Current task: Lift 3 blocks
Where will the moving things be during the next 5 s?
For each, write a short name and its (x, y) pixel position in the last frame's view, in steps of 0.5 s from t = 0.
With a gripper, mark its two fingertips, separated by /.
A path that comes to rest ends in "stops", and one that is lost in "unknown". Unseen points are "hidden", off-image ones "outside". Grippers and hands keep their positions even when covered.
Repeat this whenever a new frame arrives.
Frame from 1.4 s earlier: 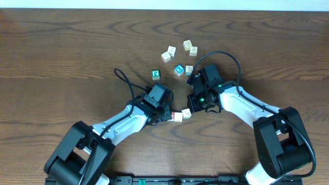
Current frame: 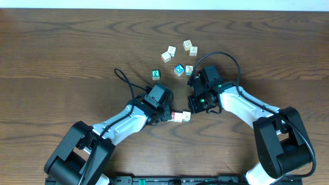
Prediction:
robot's right gripper: (190, 107)/(190, 107) (187, 108)/(187, 108) (186, 109)/(186, 109) (186, 110)/(186, 110) (185, 111)/(185, 111) (190, 108)/(190, 108) (201, 115)/(201, 115) (194, 117)/(194, 117) (189, 117)/(189, 117) (189, 114)/(189, 114) (189, 113)/(189, 113)

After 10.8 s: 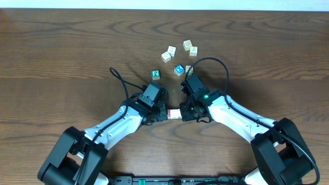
white wooden picture block: (182, 114) (182, 114) (182, 113) (182, 113) (182, 113) (182, 112) (182, 111) (183, 110) (183, 109) stops
robot's right gripper: (185, 114)/(185, 114) (185, 114)/(185, 114) (185, 114)/(185, 114) (185, 113)/(185, 113) (185, 113)/(185, 113) (185, 113)/(185, 113) (185, 111)/(185, 111) (186, 111)/(186, 111) (186, 109)/(186, 109) stops

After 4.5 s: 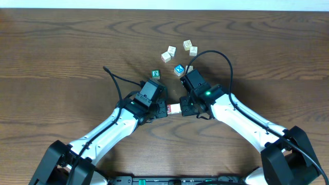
red-faced wooden block: (167, 109) (167, 109) (167, 108) (167, 106) (167, 105) (167, 104) (167, 101) (167, 101) (167, 100) stops
white wooden block: (175, 108) (175, 108) (175, 107) (175, 104) (175, 103) (175, 103) (175, 100) (175, 99) stops
robot's left gripper: (170, 104)/(170, 104) (170, 103)/(171, 103) (170, 103)/(171, 103) (170, 100)/(171, 100) (170, 99)/(171, 99) (171, 98)/(171, 98) (171, 95)/(172, 95) (171, 95)/(171, 94) (171, 93)/(171, 93) (171, 93)/(171, 93) (171, 91)/(171, 91)
robot's right gripper: (186, 108)/(186, 108) (186, 107)/(186, 107) (186, 106)/(186, 106) (186, 103)/(186, 103) (187, 102)/(187, 102) (187, 102)/(187, 102) (187, 98)/(187, 98) (187, 98)/(187, 98) (187, 96)/(187, 96) stops

